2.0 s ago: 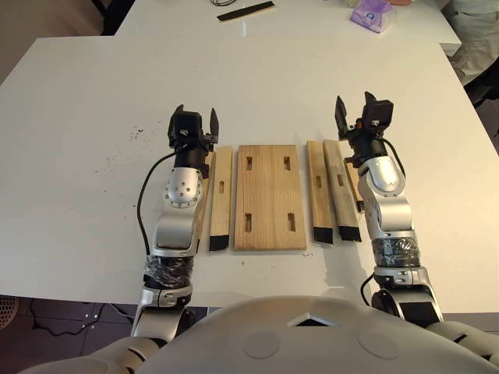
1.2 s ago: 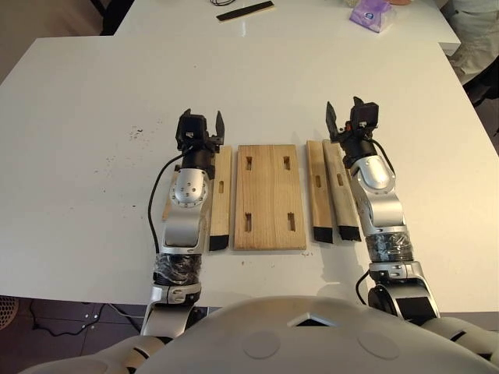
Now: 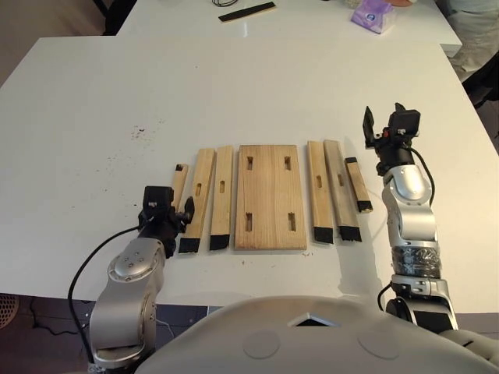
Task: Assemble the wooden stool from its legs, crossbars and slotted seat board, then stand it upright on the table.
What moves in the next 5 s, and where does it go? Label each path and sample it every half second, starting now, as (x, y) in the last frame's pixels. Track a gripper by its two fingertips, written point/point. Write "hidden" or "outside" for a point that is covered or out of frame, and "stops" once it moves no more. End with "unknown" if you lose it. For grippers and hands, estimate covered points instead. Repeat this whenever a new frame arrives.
short wooden crossbar: (175, 192) (175, 192) (168, 192) (230, 167) (291, 143) (331, 133) (329, 135) (338, 137) (362, 155) (357, 167) (354, 172)
left gripper: (158, 195)/(191, 196) (153, 203)/(183, 204) (159, 196)/(175, 197) (211, 177)/(225, 187) (262, 158)/(276, 176) (299, 148)/(313, 171) (294, 148)/(308, 170) (272, 153)/(288, 173) (252, 170)/(266, 185) (254, 173)/(269, 188) (254, 173)/(270, 188)
right gripper: (367, 106)/(396, 103) (363, 107)/(391, 104) (363, 108)/(391, 104) (352, 128)/(356, 106) (342, 148)/(321, 108) (318, 162)/(297, 125) (308, 147)/(301, 127) (320, 145)/(317, 129) (348, 165)/(346, 151) (345, 176)/(342, 162) (341, 182)/(338, 169)

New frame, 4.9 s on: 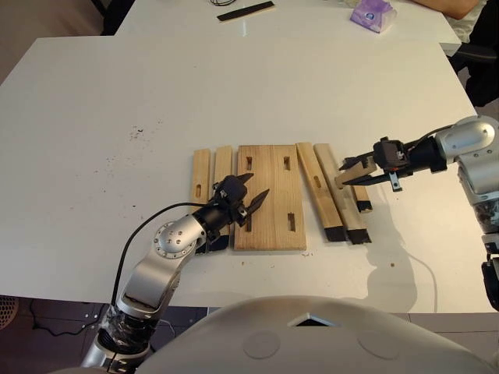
short wooden crossbar: (355, 173) (349, 168) (344, 162) (340, 158) (337, 158) (335, 158) (334, 159) (335, 161) (332, 160) (331, 160) (334, 157)
wooden leg with black tip: (341, 192) (338, 192) (333, 188) (329, 184) (327, 183) stops
wooden leg with black tip: (320, 191) (320, 191) (312, 193) (308, 195) stops
left gripper: (254, 174)/(270, 189) (255, 171)/(271, 187) (255, 177)/(271, 191) (255, 180)/(270, 194) (255, 177)/(270, 192) (255, 176)/(270, 191) (256, 177)/(270, 192) (252, 177)/(267, 192) (241, 178)/(258, 190) (231, 173)/(249, 184) (230, 171)/(248, 182)
right gripper: (342, 183)/(339, 169) (337, 180)/(332, 167) (331, 175)/(327, 162) (329, 158)/(325, 144) (333, 96)/(331, 76) (323, 78)/(323, 53) (291, 126)/(296, 100) (331, 161)/(331, 135) (337, 197)/(346, 175) (324, 205)/(342, 190) (325, 200)/(343, 187)

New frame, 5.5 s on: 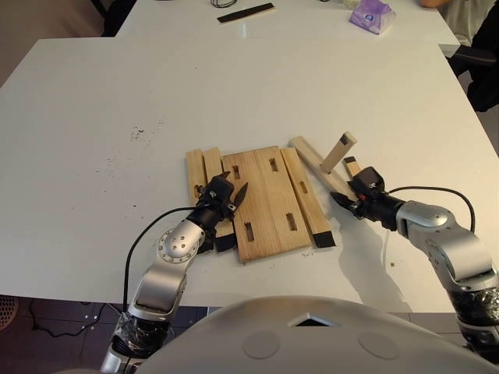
slotted wooden seat board: (265, 203) (265, 203) (265, 203) (265, 203) (265, 203) (265, 203) (265, 203) (265, 203) (265, 203) (268, 199) (273, 192)
short wooden crossbar: (338, 153) (367, 84) (373, 71) (366, 93) (358, 116) (308, 145) (283, 190) (264, 199) (255, 199) (265, 202) (278, 206)
wooden leg with black tip: (330, 175) (300, 121) (287, 112) (285, 133) (283, 154) (247, 170) (225, 207) (206, 212) (197, 211) (208, 212) (220, 210)
left gripper: (230, 171)/(248, 182) (252, 122)/(278, 146) (265, 115)/(293, 141) (271, 134)/(297, 157) (278, 154)/(302, 174) (243, 170)/(267, 187) (221, 205)/(244, 224) (205, 211)/(224, 231) (197, 210)/(215, 230) (209, 211)/(224, 231) (226, 209)/(234, 229)
right gripper: (330, 192)/(347, 182) (331, 168)/(342, 145) (330, 169)/(336, 138) (326, 186)/(328, 151) (323, 203)/(320, 164) (344, 137)/(348, 117) (351, 134)/(360, 118) (349, 137)/(361, 123) (346, 136)/(358, 124) (340, 137)/(353, 125) (338, 142)/(351, 128)

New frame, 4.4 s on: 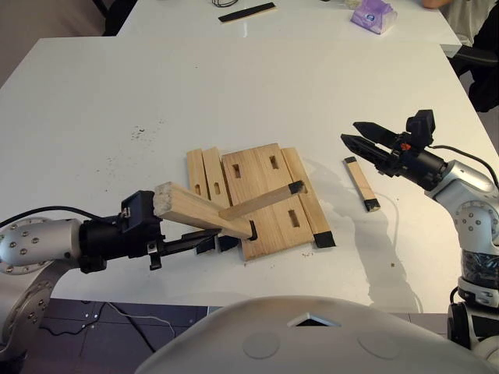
slotted wooden seat board: (267, 200) (273, 194) (272, 183) (272, 173) (271, 168) (271, 168) (271, 168) (275, 169) stops
short wooden crossbar: (262, 200) (278, 210) (277, 193) (277, 176) (277, 170) (277, 170) (277, 170) (280, 171) stops
wooden leg with black tip: (205, 212) (219, 214) (222, 194) (225, 175) (226, 167) (226, 167) (226, 167) (230, 166) stops
wooden leg with black tip: (199, 201) (199, 201) (198, 202) (198, 202) (196, 201) (193, 199) (192, 199) (200, 112) (243, 58) (317, 65) (348, 73)
wooden leg with black tip: (307, 197) (314, 196) stops
left gripper: (204, 211)/(221, 231) (228, 212)/(235, 231) (219, 195)/(228, 218) (210, 178)/(221, 205) (197, 188)/(212, 210) (181, 216)/(202, 227) (180, 214)/(200, 224) (177, 141)/(204, 153) (198, 95)/(231, 120) (237, 112)/(268, 153) (238, 123)/(267, 165)
right gripper: (341, 136)/(353, 124) (339, 142)/(352, 129) (335, 141)/(347, 128) (331, 141)/(343, 127) (332, 141)/(345, 126) (337, 140)/(351, 125) (331, 145)/(345, 131) (346, 101)/(358, 87) (350, 83)/(354, 63) (340, 100)/(329, 63) (349, 89)/(329, 49)

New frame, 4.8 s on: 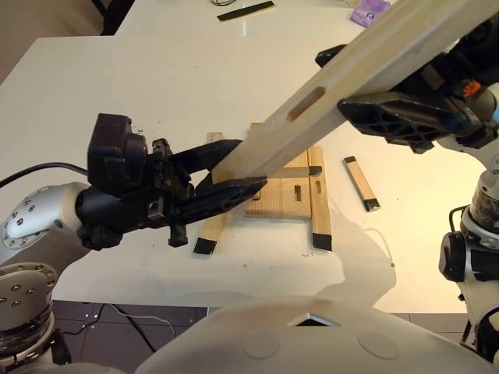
slotted wooden seat board: (277, 170) (277, 170) (277, 170) (278, 170) (279, 171) (278, 170) (267, 164) (267, 162) (264, 166) (272, 165) (280, 164)
short wooden crossbar: (282, 172) (282, 172) (282, 172) (282, 173) (282, 173) (281, 171) (272, 162) (272, 157) (274, 168) (275, 166) (276, 163)
wooden leg with black tip: (232, 166) (232, 166) (232, 166) (232, 165) (232, 164) (231, 162) (224, 161) (224, 155) (225, 171) (228, 157) (232, 144)
wooden leg with black tip: (343, 82) (355, 61) (368, 39) (361, 91) (350, 161) (345, 164) (331, 156) (328, 146) (324, 153) (323, 160) (323, 166)
left gripper: (242, 141)/(267, 181) (233, 96)/(266, 140) (223, 51)/(265, 100) (206, 90)/(242, 134) (187, 149)/(212, 186) (199, 162)/(221, 199) (214, 154)/(239, 193) (220, 153)/(244, 192) (226, 164)/(252, 201) (238, 150)/(264, 189) (249, 135)/(276, 177)
right gripper: (338, 105)/(316, 59) (365, 64)/(349, 33) (393, 24)/(383, 7) (371, 87)/(365, 68) (336, 177)/(334, 152) (331, 180)/(331, 155) (320, 171)/(316, 147) (317, 161)/(313, 139) (313, 169)/(306, 147) (309, 182)/(307, 157) (304, 195)/(308, 167)

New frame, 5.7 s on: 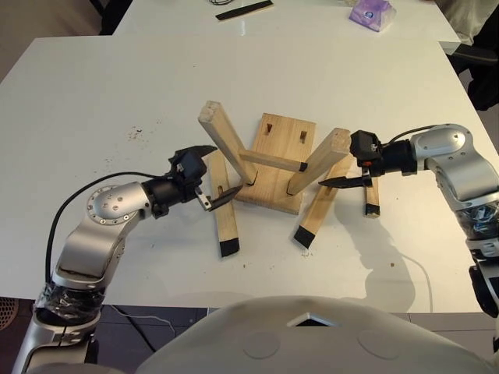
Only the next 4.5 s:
short wooden crossbar: (274, 161) (274, 161) (274, 161) (274, 161) (279, 164) (294, 162) (310, 147) (327, 132) stops
wooden leg with black tip: (230, 143) (230, 143) (230, 143) (230, 143) (234, 147) (253, 155) (282, 158) (311, 161) stops
wooden leg with black tip: (319, 162) (319, 162) (319, 162) (319, 162) (326, 163) (338, 154) (343, 127) (348, 100) stops
wooden leg with black tip: (223, 203) (210, 198) (200, 194) (196, 192) stops
wooden leg with black tip: (324, 198) (347, 192) (364, 190) (369, 193) stops
short wooden crossbar: (371, 189) (375, 189) (380, 190) (385, 192) stops
left gripper: (218, 147)/(242, 185) (197, 160)/(223, 194) (180, 161)/(209, 191) (173, 131)/(205, 160) (196, 102)/(229, 133) (239, 108)/(268, 141) (252, 120)/(281, 152) (266, 132)/(293, 164) (211, 75)/(241, 110) (238, 109)/(252, 148)
right gripper: (318, 183)/(321, 157) (341, 187)/(345, 163) (349, 188)/(354, 164) (337, 198)/(338, 172) (323, 225)/(319, 196) (312, 225)/(308, 198) (316, 206)/(313, 180) (319, 186)/(318, 163) (327, 206)/(324, 181) (320, 236)/(317, 210)

